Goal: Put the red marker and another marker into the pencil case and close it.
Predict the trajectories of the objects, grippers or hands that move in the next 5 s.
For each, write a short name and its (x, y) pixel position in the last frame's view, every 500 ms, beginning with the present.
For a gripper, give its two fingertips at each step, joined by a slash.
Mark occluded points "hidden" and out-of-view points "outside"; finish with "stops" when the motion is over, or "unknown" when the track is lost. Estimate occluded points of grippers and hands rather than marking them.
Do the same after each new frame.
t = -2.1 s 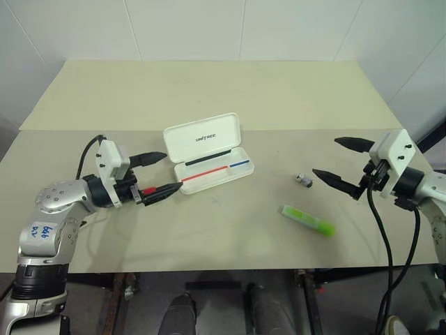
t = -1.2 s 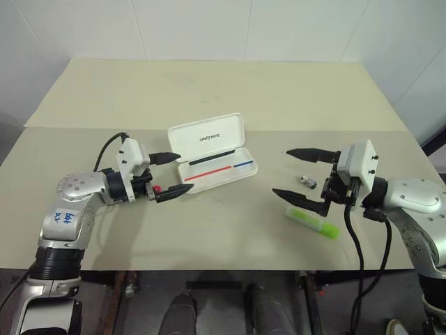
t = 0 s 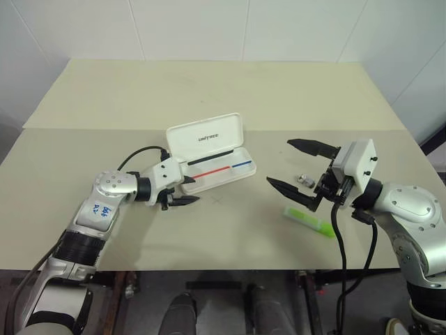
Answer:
white pencil case: (210, 154) (214, 161) (219, 170) (219, 177) (217, 177) stops
red-capped black marker: hidden hidden hidden hidden hidden hidden (128, 197) (128, 197) (128, 197) (131, 198) (136, 199)
left gripper: (196, 181)/(200, 198) (197, 190)/(201, 203) (198, 201)/(200, 210) (192, 206)/(194, 215) (176, 199)/(179, 219) (161, 192)/(164, 222) (134, 182)/(143, 215) (131, 182)/(138, 211) (131, 184)/(137, 207) (136, 194)/(139, 202) (142, 194)/(145, 204)
right gripper: (286, 141)/(266, 177) (289, 141)/(269, 177) (292, 146)/(272, 180) (292, 148)/(273, 182) (286, 148)/(268, 182) (280, 148)/(263, 183) (275, 148)/(258, 183) (278, 146)/(260, 181) (281, 145)/(262, 180) stops

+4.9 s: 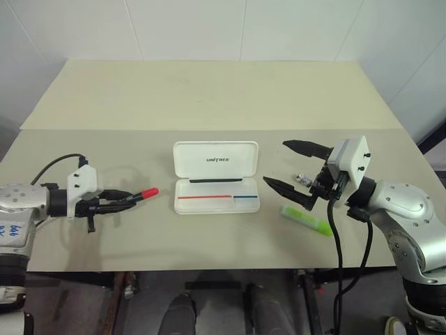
red-capped black marker: (128, 200) (169, 197) (206, 185) (208, 185) (211, 185) stops
green highlighter: (308, 221) (308, 221) (308, 221) (308, 221) (308, 221) (308, 221) (308, 221) (308, 221) (302, 209) (282, 183) (224, 189)
left gripper: (133, 195)/(137, 204) (176, 191)/(177, 202) (208, 181)/(210, 191) (211, 178)/(213, 196) (215, 174)/(216, 202) (220, 171)/(220, 207) (185, 165)/(186, 204) (183, 162)/(184, 201) (183, 157)/(184, 197) (177, 159)/(177, 199) (154, 163)/(158, 200)
right gripper: (282, 142)/(263, 177) (282, 149)/(262, 181) (288, 150)/(265, 182) (293, 152)/(269, 184) (298, 156)/(274, 187) (302, 160)/(279, 191) (328, 201)/(311, 225) (328, 210)/(314, 234) (320, 213)/(311, 223) (301, 185)/(293, 198) (243, 186)/(240, 200)

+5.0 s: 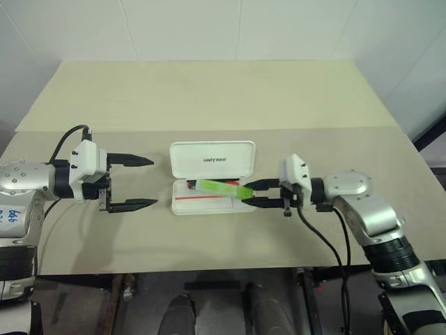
white pencil case: (215, 177) (211, 177) (209, 177) (207, 177) (207, 175) stops
red-capped black marker: (215, 185) (211, 185) (209, 187) (208, 187) (208, 183) (207, 179) (208, 188) stops
green highlighter: (224, 189) (199, 200) (197, 202) (197, 202) (197, 197) (197, 193) (194, 192) (199, 196) (194, 199) stops
left gripper: (154, 163)/(158, 200) (155, 166)/(160, 204) (158, 165)/(163, 202) (160, 164)/(165, 202) (161, 164)/(167, 202) (162, 165)/(168, 203) (163, 166)/(168, 204) (163, 166)/(169, 205) (163, 167)/(169, 205) (164, 167)/(170, 204) (168, 166)/(174, 204)
right gripper: (243, 186)/(240, 200) (213, 193)/(214, 207) (212, 194)/(212, 208) (211, 194)/(211, 208) (211, 190)/(211, 204) (212, 186)/(212, 200) (210, 185)/(211, 199) (212, 187)/(213, 202) (207, 188)/(208, 204) (206, 188)/(209, 204) (245, 163)/(244, 194)

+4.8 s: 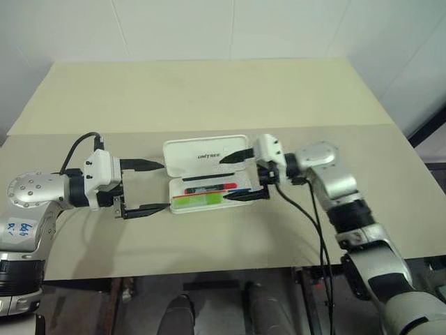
small wrapped eraser: hidden (295, 177) (295, 177) (295, 176) (283, 180) (264, 187) (245, 195) stops
left gripper: (165, 166)/(171, 204) (173, 167)/(179, 204) (177, 166)/(182, 204) (177, 165)/(183, 202) (177, 165)/(183, 202) (178, 165)/(183, 202) (178, 165)/(184, 203) (176, 165)/(183, 202) (171, 170)/(176, 194) (156, 171)/(158, 177) (151, 157)/(152, 159)
right gripper: (219, 162)/(222, 197) (285, 164)/(277, 189) (303, 168)/(291, 186) (294, 172)/(288, 182) (280, 175)/(278, 183) (260, 179)/(259, 191) (240, 183)/(241, 198) (247, 169)/(246, 195) (271, 153)/(265, 188) (289, 150)/(278, 184) (287, 148)/(276, 182)

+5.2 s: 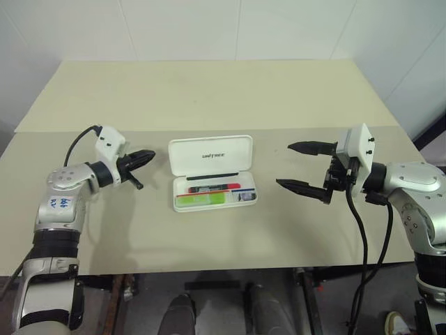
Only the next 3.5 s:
white pencil case: (212, 174) (213, 174) (216, 192) stops
left gripper: (155, 151)/(155, 154) (173, 150)/(174, 153) (186, 174)/(186, 177) (192, 183)/(192, 186) (198, 191)/(198, 194) (197, 186)/(197, 189) (164, 170)/(171, 201) (168, 156)/(177, 193)
right gripper: (287, 147)/(275, 180) (288, 148)/(275, 181) (289, 147)/(274, 180) (287, 149)/(272, 181) (286, 150)/(271, 183) (285, 151)/(270, 184) (302, 152)/(285, 183) (313, 150)/(296, 183)

